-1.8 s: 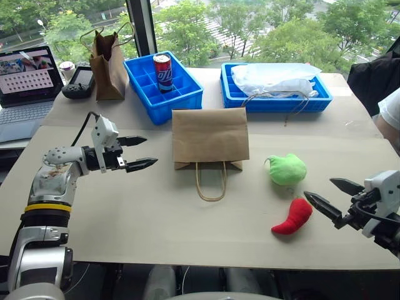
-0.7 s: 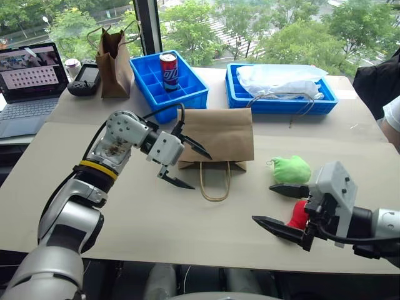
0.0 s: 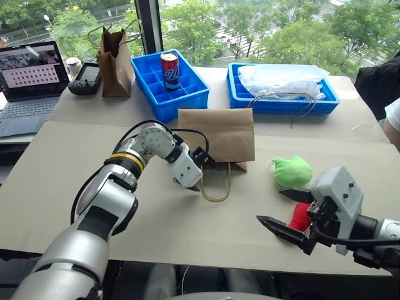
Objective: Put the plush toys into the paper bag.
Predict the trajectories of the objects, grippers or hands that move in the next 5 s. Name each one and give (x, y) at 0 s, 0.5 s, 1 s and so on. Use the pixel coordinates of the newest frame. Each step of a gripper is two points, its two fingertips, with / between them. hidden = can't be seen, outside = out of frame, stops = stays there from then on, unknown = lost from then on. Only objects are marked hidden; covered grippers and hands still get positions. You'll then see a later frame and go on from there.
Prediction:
brown paper bag: (214, 140) (218, 138) (216, 144) (204, 151) (206, 156) (213, 159) (216, 159) (215, 158) (201, 154) (186, 149) (179, 146)
left gripper: (221, 170)/(201, 191) (222, 151)/(218, 160) (230, 149)/(231, 153) (234, 150)/(235, 154) (236, 149)/(237, 153) (244, 151)/(245, 155) (251, 159)/(251, 163) (253, 162)/(253, 166) (238, 156)/(237, 160) (222, 149)/(222, 153) (213, 147)/(212, 151)
right gripper: (279, 191)/(256, 216) (285, 204)/(262, 226) (261, 188)/(247, 198) (237, 165)/(232, 169) (242, 172)/(238, 176) (246, 183)/(241, 186) (253, 181)/(249, 184) (251, 169)/(248, 172) (240, 172)/(236, 175) (228, 175)/(224, 178) (242, 175)/(236, 180)

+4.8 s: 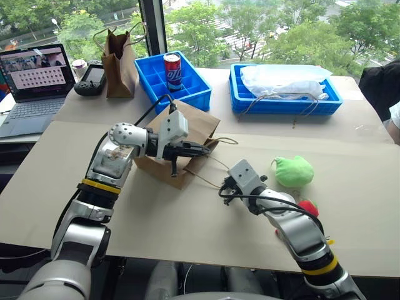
brown paper bag: (178, 144) (181, 148) (184, 151) (183, 157) (180, 162) (181, 163) (183, 165) (184, 166) (179, 163) stops
green plush toy: (290, 171) (290, 171) (290, 171) (256, 169) (215, 166) (205, 168) (206, 171) (208, 171) hidden hidden hidden
red chili plush toy: (296, 218) (296, 218) (296, 218) (296, 218) (296, 218) (296, 218) (296, 218) (251, 164) hidden hidden (206, 166)
left gripper: (210, 149)/(210, 152) (216, 144)/(216, 148) (223, 140)/(222, 143) (227, 142)/(227, 145) (231, 144)/(230, 147) (233, 148)/(233, 151) (236, 154)/(236, 157) (238, 153)/(237, 156) (229, 150)/(229, 153) (229, 152)/(229, 155) (231, 154)/(231, 157)
right gripper: (229, 177)/(224, 181) (262, 173)/(254, 180) (295, 169)/(284, 179) (262, 162)/(254, 174) (224, 156)/(215, 172) (259, 175)/(245, 191) (309, 206)/(294, 217) (259, 156)/(253, 162) (209, 161)/(205, 167) (227, 166)/(219, 179) (251, 173)/(239, 194)

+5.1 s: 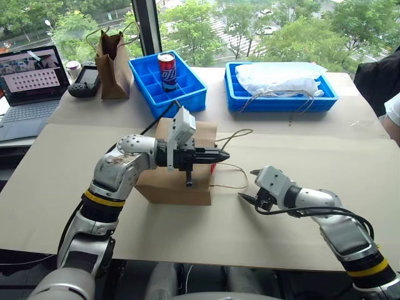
brown paper bag: (177, 163) (195, 156) (212, 148) (222, 151) (216, 152) (216, 151) (215, 151) (211, 150) (210, 149) (211, 147) (212, 144)
red chili plush toy: (205, 166) (212, 154) (220, 142) hidden hidden (227, 146) (227, 146) hidden hidden hidden hidden
left gripper: (230, 154)/(230, 157) (232, 137)/(232, 140) (234, 120)/(234, 123) (226, 121)/(227, 126) (211, 114)/(215, 126) (190, 105)/(197, 127) (173, 125)/(178, 149) (182, 139)/(195, 161) (188, 147)/(204, 165) (189, 147)/(198, 156) (190, 146)/(193, 148)
right gripper: (250, 172)/(238, 193) (259, 132)/(251, 145) (268, 92)/(265, 97) (264, 91)/(258, 100) (275, 94)/(258, 116) (304, 96)/(276, 129) (290, 133)/(272, 155) (241, 150)/(233, 159) (210, 159)/(208, 161) (211, 160)/(210, 163) (213, 161)/(212, 164)

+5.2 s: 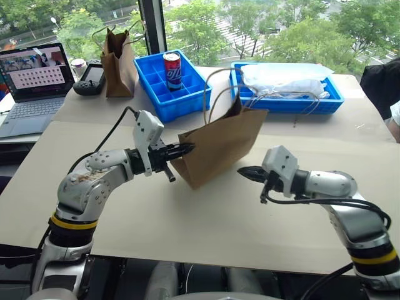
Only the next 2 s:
brown paper bag: (217, 143) (223, 163) (222, 166) (228, 169) (234, 172)
left gripper: (193, 144)/(195, 147) (191, 155)/(193, 158) (187, 155)/(189, 158) (193, 155)/(195, 158) (198, 157)/(201, 160)
right gripper: (238, 169)/(237, 171) (268, 191)/(267, 193) (286, 201)/(284, 203) (286, 202)/(285, 204) (286, 205)/(284, 208)

